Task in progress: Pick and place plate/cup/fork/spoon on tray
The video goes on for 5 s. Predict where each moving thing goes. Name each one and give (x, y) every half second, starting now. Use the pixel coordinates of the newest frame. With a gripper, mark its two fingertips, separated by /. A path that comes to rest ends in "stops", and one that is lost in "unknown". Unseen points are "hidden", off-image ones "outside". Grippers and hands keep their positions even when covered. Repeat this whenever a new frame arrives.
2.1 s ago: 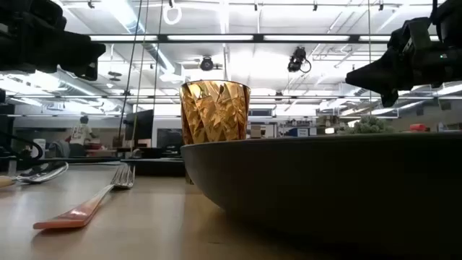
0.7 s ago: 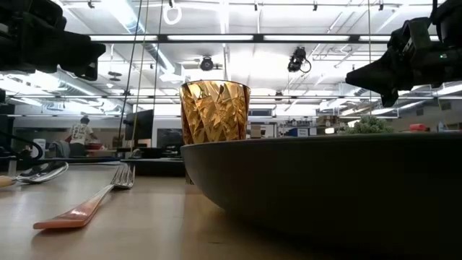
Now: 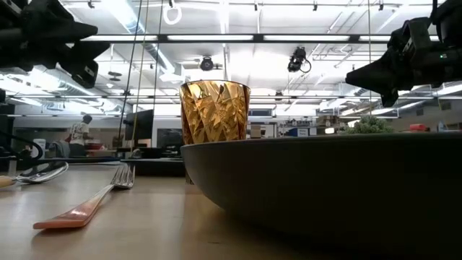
gold faceted cup: (215, 132) (215, 132) (215, 132) (215, 132) (215, 132) (214, 131) (212, 130) (210, 128) (240, 124) (278, 119) (290, 129)
robot's left gripper: (108, 44)/(96, 30) (108, 19)/(97, 5) (129, 52)/(122, 40) (155, 68)/(152, 51) (196, 78)/(200, 58) (211, 93)/(219, 78) (210, 111)/(217, 102) (207, 110)/(208, 109) (227, 67)/(227, 66) (268, 100)/(268, 100) (282, 127)/(282, 127)
robot's right gripper: (346, 77)/(346, 80) (347, 58)/(346, 63) (350, 38)/(348, 43) (349, 35)/(347, 40) (347, 40)/(345, 44) (349, 40)/(347, 44) (350, 38)/(348, 42) (350, 36)/(348, 40) (351, 31)/(348, 35) (349, 33)/(347, 37) (349, 35)/(346, 39)

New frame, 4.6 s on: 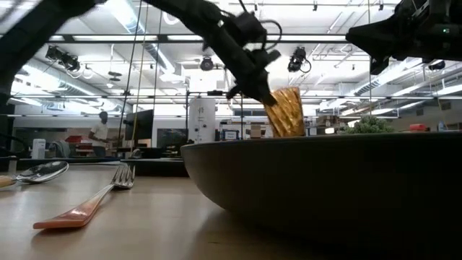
gold faceted cup: (286, 118) (291, 132) (296, 146) (297, 146) (301, 146) (306, 146) stops
robot's left gripper: (274, 105)/(275, 104) (282, 128)/(283, 128) (278, 112)/(286, 109) (272, 136)/(279, 134) (288, 144)/(297, 143) (283, 146)/(291, 145) (280, 143)/(282, 144) (257, 124)/(259, 123) (234, 123)/(241, 117) (235, 123)/(255, 107) (206, 131)/(230, 115)

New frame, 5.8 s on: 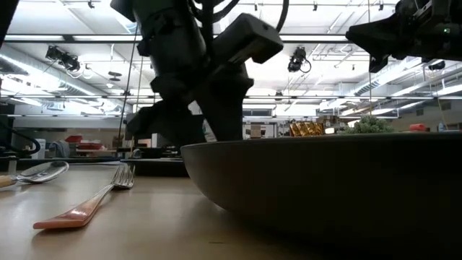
dark round plate: (375, 189) (364, 189) (344, 181) (312, 160) (279, 140) (270, 138) (267, 140) (265, 144) (264, 149) (263, 153) (262, 157)
robot's left gripper: (214, 175)/(238, 163) (223, 170)/(232, 166) (232, 152)/(233, 152) (217, 95)/(218, 95) (216, 129)/(217, 129) (220, 131)/(221, 131) (218, 134)/(218, 134) (217, 134)/(218, 134) (217, 134)/(218, 134) (208, 148)/(209, 148) (209, 147)/(215, 146)
robot's right gripper: (349, 32)/(347, 36) (349, 31)/(347, 35) (350, 31)/(347, 35) (349, 27)/(347, 31) (347, 30)/(345, 34) (344, 35)/(342, 39) (341, 40)/(340, 44) (340, 41)/(339, 45) (341, 38)/(339, 42) (341, 36)/(339, 40) (338, 43)/(337, 47)

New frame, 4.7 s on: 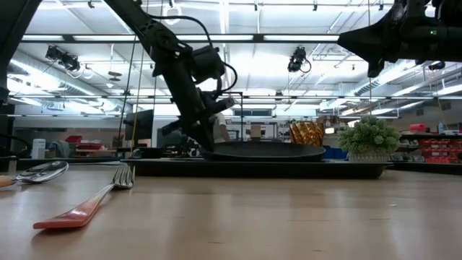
dark round plate: (263, 155) (262, 158) (262, 160) (262, 160) (262, 160) (263, 160) (274, 160) (291, 160) stops
robot's left gripper: (213, 151)/(214, 151) (207, 142)/(214, 142) (211, 140)/(217, 141) (202, 141)/(207, 143) (199, 120)/(204, 120) (190, 149)/(195, 151) (207, 166)/(212, 167) (218, 161)/(224, 161) (218, 126)/(229, 122) (223, 106)/(239, 93) (218, 59)/(233, 43)
robot's right gripper: (340, 38)/(338, 42) (338, 49)/(338, 52) (340, 47)/(341, 50) (342, 38)/(343, 42) (341, 39)/(342, 43) (340, 36)/(340, 40) (340, 32)/(340, 36) (341, 26)/(341, 30) (340, 27)/(339, 31) (344, 21)/(341, 25) (351, 14)/(346, 19)

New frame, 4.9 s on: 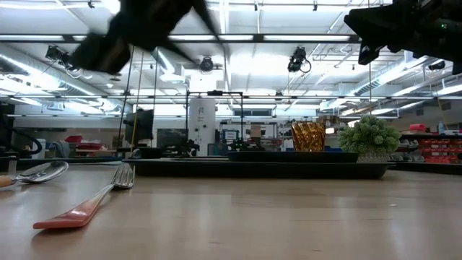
fork with red handle: (96, 199) (96, 199) (96, 199) (94, 199) (83, 199) (76, 153) (175, 137) (212, 151) (209, 160) (207, 165) (207, 165)
robot's left gripper: (210, 75)/(227, 58) (170, 89)/(181, 84) (74, 150)/(115, 149) (85, 194)/(117, 195) (95, 196)/(100, 197) (113, 156)/(116, 156) (184, 132)/(186, 132) (214, 148)/(215, 148) (212, 157)/(214, 157) (202, 153)/(211, 153) (180, 125)/(188, 125)
robot's right gripper: (350, 15)/(346, 20) (350, 19)/(346, 23) (350, 22)/(345, 26) (349, 22)/(345, 26) (349, 22)/(345, 26) (349, 22)/(345, 26) (350, 19)/(345, 23) (354, 12)/(349, 17) (357, 6)/(352, 11) stops

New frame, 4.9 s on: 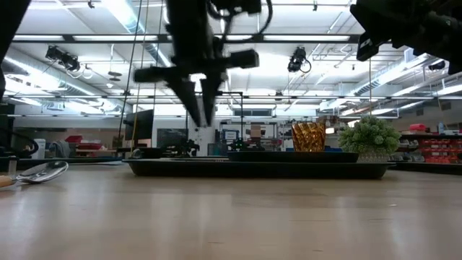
spoon with wooden handle: (23, 177) (23, 177) (23, 177) (23, 177) (23, 177) (24, 177) (36, 172) (84, 148) (132, 124) (174, 133) (193, 153)
robot's left gripper: (201, 127)/(210, 126) (75, 107)/(85, 108) (27, 104)/(27, 104) (14, 150)/(24, 150) outside/(8, 154) outside/(0, 203) outside outside/(6, 158) (106, 108)/(114, 110) (187, 131)/(192, 132) (181, 167)/(186, 168)
robot's right gripper: (357, 5)/(352, 10) (357, 5)/(352, 10) (358, 3)/(352, 9) (360, 1)/(354, 7) (363, 0)/(356, 6) (362, 0)/(356, 6) (362, 1)/(355, 6) (360, 0)/(354, 6) outside/(354, 5) outside outside

